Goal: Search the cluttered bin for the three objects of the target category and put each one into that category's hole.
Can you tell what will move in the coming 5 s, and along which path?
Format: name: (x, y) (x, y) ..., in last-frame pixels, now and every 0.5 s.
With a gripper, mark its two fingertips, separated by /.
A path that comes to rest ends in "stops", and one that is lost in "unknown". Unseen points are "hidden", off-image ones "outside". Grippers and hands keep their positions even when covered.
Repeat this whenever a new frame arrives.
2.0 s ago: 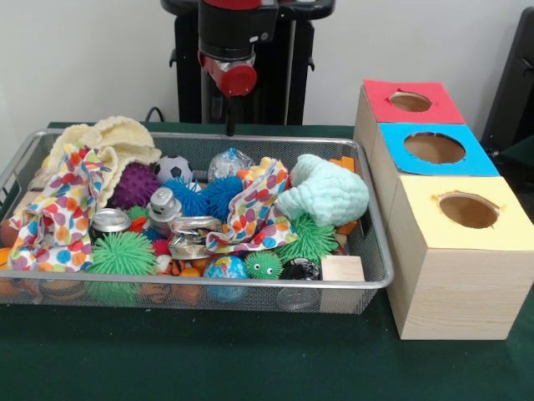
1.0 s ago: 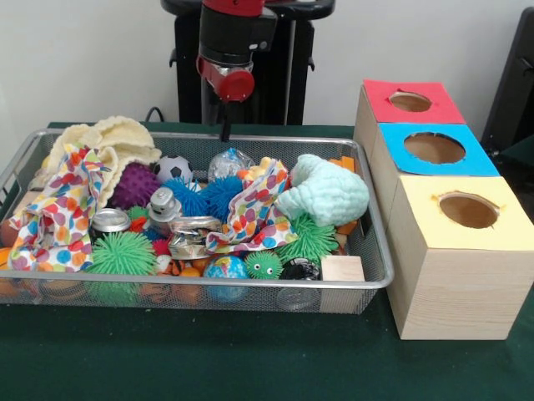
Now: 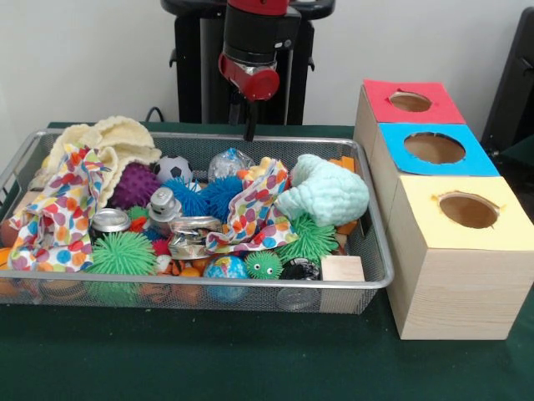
gripper: (242, 135)/(230, 124) (244, 138)/(232, 126) (248, 140)/(237, 128) (250, 147)/(239, 134) (246, 158)/(234, 146) (242, 165)/(231, 152) (240, 165)/(229, 152) (238, 164)/(228, 151) (236, 159)/(226, 146) (232, 159)/(222, 145) (220, 161)/(210, 148)

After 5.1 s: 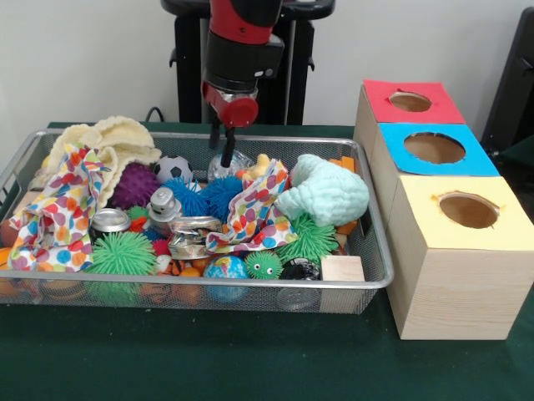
crushed clear plastic bottle: (230, 169) (232, 169) (237, 170) (240, 170) (239, 169) (237, 169) (236, 169) (233, 167) (234, 133) (245, 71) (256, 57)
gripper: (219, 161)/(209, 148) (228, 167)/(217, 154) (236, 168)/(225, 156) (240, 168)/(229, 156) (244, 171)/(233, 158) (243, 176)/(232, 163) (235, 174)/(231, 169) (233, 171)/(230, 168) (224, 129)/(221, 126) (240, 67)/(236, 64) (249, 56)/(244, 54)

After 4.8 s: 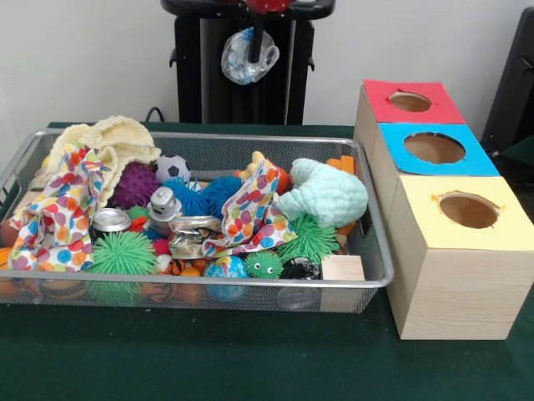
crushed clear plastic bottle: (249, 56) (271, 61) (305, 77) (354, 103) (383, 118) (397, 122) (411, 125) (420, 128) (422, 129) hidden hidden
gripper: (245, 57)/(241, 54) (263, 57)/(258, 55) (300, 78)/(293, 76) (356, 107)/(350, 104) (383, 122)/(377, 119) (392, 124)/(386, 121) (415, 128)/(408, 125) (418, 130)/(411, 127) (430, 136)/(402, 125) (425, 144)/(398, 131) (414, 137)/(388, 125)

